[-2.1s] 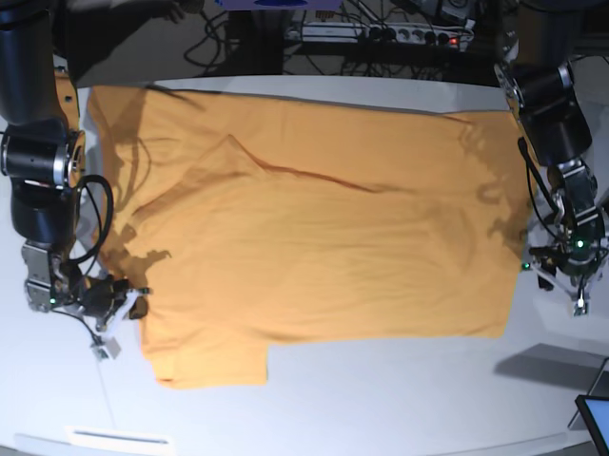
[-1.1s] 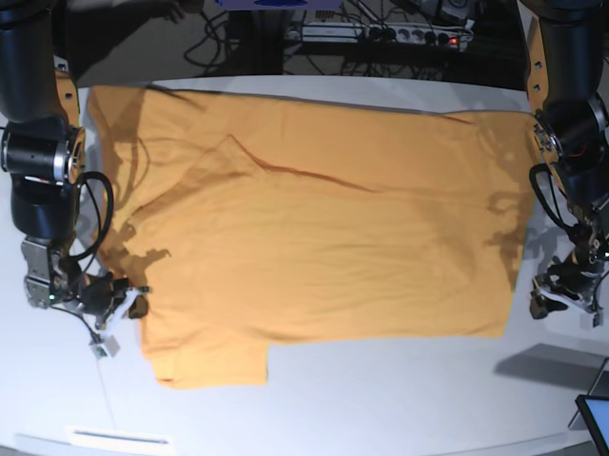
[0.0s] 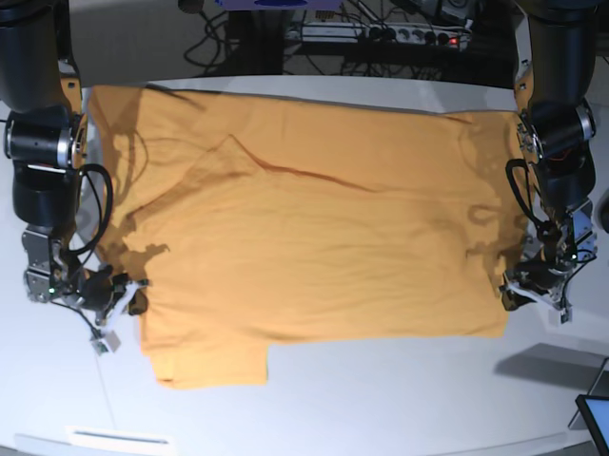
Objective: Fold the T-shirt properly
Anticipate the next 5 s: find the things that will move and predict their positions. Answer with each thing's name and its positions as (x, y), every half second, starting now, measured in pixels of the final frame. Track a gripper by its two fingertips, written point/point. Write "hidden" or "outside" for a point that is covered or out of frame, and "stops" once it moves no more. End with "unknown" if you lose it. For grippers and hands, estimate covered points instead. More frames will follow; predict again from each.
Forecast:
robot's left gripper: (521, 302)/(502, 308) (513, 295)/(494, 301) (513, 295)/(494, 301) (512, 295)/(493, 301) (530, 284)/(507, 293) (508, 296)/(485, 304) (494, 300)/(485, 301) (499, 297)/(498, 297) (509, 306)/(508, 306) (511, 324)/(509, 324) (508, 310)/(506, 310)
robot's right gripper: (143, 307)/(142, 307) (143, 306)/(142, 307) (143, 306)/(142, 307) (143, 306)/(142, 307) (143, 306)/(142, 307) (143, 307)/(142, 307) (143, 307)/(142, 307) (143, 307)/(142, 307) (140, 307)/(139, 308) (130, 336)/(129, 336) (121, 319)/(120, 319)

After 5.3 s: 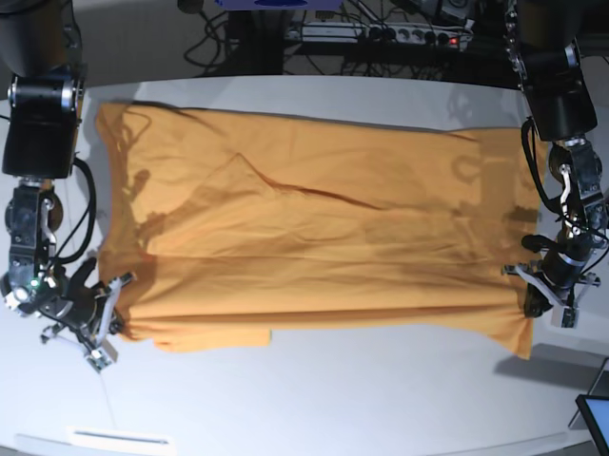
orange T-shirt: (310, 229) (311, 221) (312, 212) (313, 203) (307, 192) (303, 185) (298, 180) (297, 178) stops
robot's left gripper: (529, 310)/(527, 310) (524, 294)/(522, 293) (536, 282)/(535, 282) (536, 265)/(534, 264) (528, 243)/(526, 242) (521, 219)/(519, 218) (516, 184)/(515, 184) (513, 170)/(511, 169) (528, 172)/(514, 167) (558, 184)/(530, 176) (576, 200)/(548, 194)
robot's right gripper: (117, 328)/(116, 329) (115, 309)/(114, 309) (110, 296)/(109, 297) (102, 280)/(101, 281) (92, 247)/(91, 247) (96, 228)/(95, 229) (103, 202)/(102, 203) (110, 186)/(109, 186) (115, 180)/(101, 187) (107, 186)/(90, 191) (83, 213)/(66, 218)

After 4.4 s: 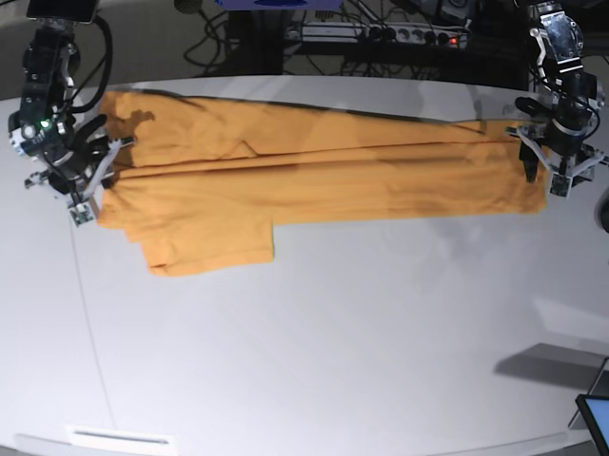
robot's left gripper: (558, 183)/(530, 175) (575, 198)/(546, 192) (585, 229)/(556, 225) (574, 238)/(544, 233) (569, 231)/(540, 226) (570, 230)/(542, 226) (571, 230)/(542, 226) (571, 230)/(542, 226) (567, 222)/(539, 218) (567, 225)/(539, 221) (548, 233)/(520, 227)
robot's right gripper: (107, 186)/(91, 191) (103, 194)/(86, 200) (66, 234)/(49, 240) (114, 252)/(98, 262) (148, 255)/(133, 265) (162, 273)/(148, 281) (170, 268)/(156, 274) (162, 270)/(161, 271) (150, 291)/(149, 292) (132, 268)/(132, 269) (123, 230)/(122, 231)

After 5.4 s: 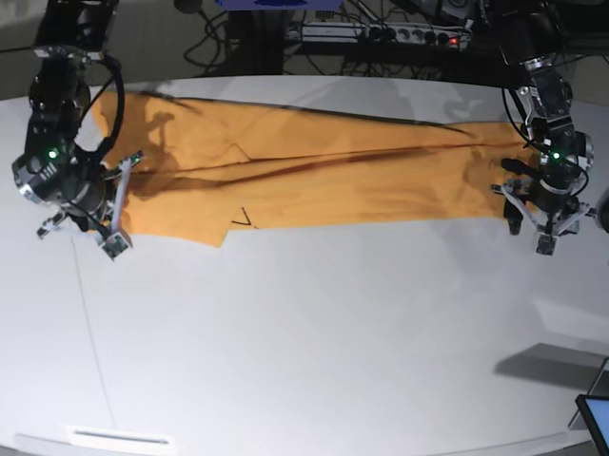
robot's left gripper: (541, 234)/(513, 228) (541, 234)/(513, 227) (541, 234)/(513, 227) (541, 234)/(513, 227) (542, 234)/(514, 228) (541, 237)/(514, 231) (543, 242)/(515, 237) (544, 257)/(515, 251) (496, 224)/(496, 224) (457, 190)/(457, 189) (459, 156)/(459, 156)
robot's right gripper: (112, 216)/(111, 216) (114, 196)/(113, 197) (117, 174)/(116, 175) (130, 159)/(129, 160) (136, 155)/(120, 165) (111, 154)/(86, 170) (92, 180)/(66, 197) (91, 192)/(64, 209) (115, 190)/(114, 191) (130, 175)/(130, 175) (175, 151)/(175, 151)

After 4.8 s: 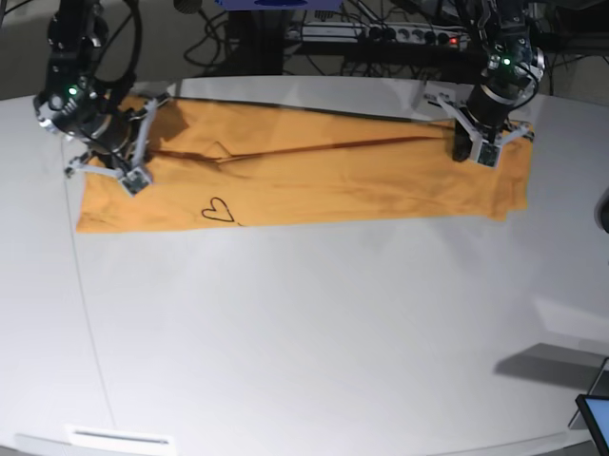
orange T-shirt: (291, 167) (302, 176) (324, 188) (336, 209) (329, 234) (317, 245) stops
robot's left gripper: (454, 153)/(453, 153) (467, 158)/(467, 158) (498, 175)/(498, 175) (501, 198)/(501, 198) (478, 218)/(478, 218) (477, 236)/(477, 236) (474, 235)/(474, 235) (541, 266)/(515, 262) (576, 199)/(546, 204) (588, 172)/(566, 182) (579, 211)/(554, 218)
robot's right gripper: (149, 160)/(148, 160) (182, 154)/(181, 154) (209, 164)/(209, 164) (222, 192)/(222, 193) (218, 221)/(217, 221) (201, 227)/(200, 227) (196, 228)/(196, 228) stops

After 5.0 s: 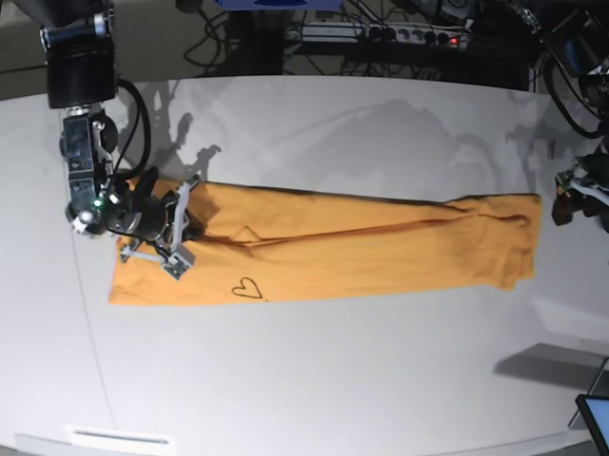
orange T-shirt: (313, 246) (313, 246) (313, 246) (313, 246) (312, 246) (311, 246) (318, 241) (319, 246) (304, 247) (284, 247) (264, 247)
robot's left gripper: (579, 211)/(554, 218) (549, 216)/(525, 223) (543, 222)/(520, 231) (534, 229)/(512, 239) (510, 239)/(488, 247) (498, 237)/(495, 238) (518, 243)/(515, 243) (522, 273)/(519, 273) (461, 283)/(457, 281) (415, 294)/(411, 292) (365, 291)/(360, 289)

